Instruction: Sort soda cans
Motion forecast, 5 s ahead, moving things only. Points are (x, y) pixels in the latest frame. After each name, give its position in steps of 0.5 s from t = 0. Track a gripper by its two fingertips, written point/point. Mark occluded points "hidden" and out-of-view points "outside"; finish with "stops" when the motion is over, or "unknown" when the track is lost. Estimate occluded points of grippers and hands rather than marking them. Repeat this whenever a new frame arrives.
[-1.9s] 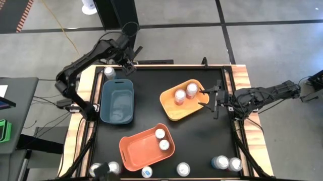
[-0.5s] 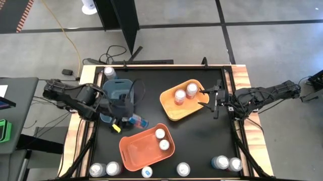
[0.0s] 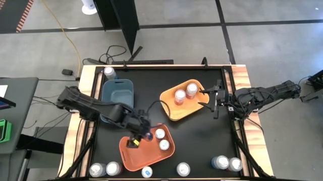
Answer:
red-orange tray: (147, 147) (147, 147) (147, 147) (147, 146) (147, 145) (147, 144) (148, 143) (148, 141) stops
left gripper: (144, 140)/(150, 131) (149, 140)/(153, 130) (151, 140)/(154, 130) (151, 139)/(155, 129) (152, 138)/(155, 128) (152, 138)/(156, 128) (153, 139)/(156, 129) stops

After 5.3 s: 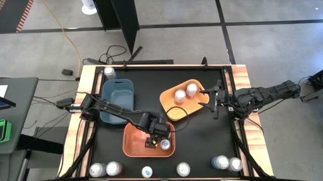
left gripper: (154, 140)/(157, 130) (153, 140)/(158, 128) (152, 141)/(158, 126) (151, 141)/(157, 125) (143, 133)/(150, 118) (135, 105)/(135, 94) (126, 72)/(117, 66) (120, 67)/(104, 64) (119, 69)/(101, 68) (119, 71)/(102, 72) (120, 72)/(103, 75)

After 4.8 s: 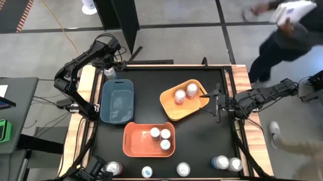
blue can with white top: (111, 74) (111, 74) (111, 74) (113, 74) (114, 74) (115, 74) (116, 74) (119, 75) (125, 70) (127, 73) (125, 82)
left gripper: (120, 72)/(103, 74) (120, 72)/(104, 76) (119, 72)/(104, 77) (119, 72)/(107, 77) (119, 72)/(109, 77) (120, 73)/(110, 77) (121, 73)/(111, 77) (125, 73)/(115, 77) (130, 69)/(121, 73) (133, 72)/(123, 76) (131, 83)/(121, 82)

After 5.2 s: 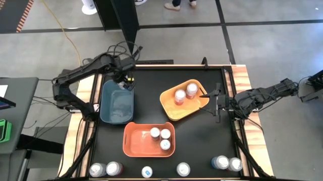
blue can with white top: (124, 85) (113, 98) (113, 93) (113, 91) (115, 92) (113, 91) stops
left gripper: (130, 87)/(121, 84) (118, 102)/(112, 93) (119, 96)/(110, 89) (120, 93)/(109, 89) (121, 93)/(110, 90) (120, 92)/(107, 89) (120, 91)/(105, 86) (121, 90)/(108, 82) (136, 100)/(129, 88) (145, 107)/(141, 93) (144, 110)/(142, 95)
right gripper: (199, 97)/(199, 108) (199, 97)/(199, 108) (199, 97)/(199, 108) (199, 97)/(199, 108) (199, 97)/(199, 108) (199, 97)/(199, 108) (199, 97)/(199, 108) (198, 98)/(198, 110) (192, 106)/(193, 119) (188, 122)/(191, 137) (186, 143)/(191, 159)

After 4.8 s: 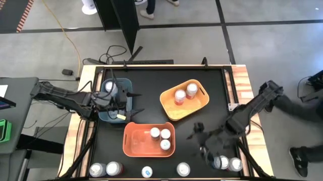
left gripper: (144, 109)/(142, 95) (145, 111)/(142, 96) (148, 120)/(147, 104) (151, 127)/(151, 110) (151, 127)/(152, 110) (151, 125)/(152, 109) (151, 125)/(152, 108) (151, 125)/(152, 108) (151, 125)/(152, 108) (151, 124)/(151, 108) (152, 121)/(150, 105)
right gripper: (187, 139)/(192, 155) (184, 149)/(190, 165) (183, 152)/(189, 169) (197, 152)/(202, 169) (213, 155)/(213, 169) (219, 156)/(217, 170) (219, 156)/(216, 170) (219, 156)/(216, 169) (217, 157)/(213, 169) (211, 157)/(209, 168) (203, 151)/(204, 162)

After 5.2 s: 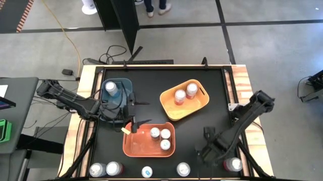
blue can with white top: hidden (189, 125) (166, 103) (157, 99) (157, 101) (157, 102) (156, 101) (149, 93) (136, 89) (128, 88) (121, 85)
left gripper: (152, 120)/(150, 104) (147, 113)/(143, 97) (142, 106)/(138, 91) (147, 103)/(142, 89) (157, 106)/(153, 94) (159, 106)/(156, 97) (159, 105)/(156, 97) (152, 99)/(145, 91) (141, 95)/(131, 89) (136, 93)/(122, 87) (128, 89)/(113, 83)
right gripper: (199, 147)/(201, 158) (187, 120)/(191, 131) (163, 98)/(169, 108) (154, 95)/(160, 104) (154, 96)/(161, 105) (154, 97)/(161, 106) (152, 95)/(162, 106) (154, 82)/(160, 97) (151, 77)/(156, 93) (143, 74)/(147, 89) (136, 76)/(138, 92)

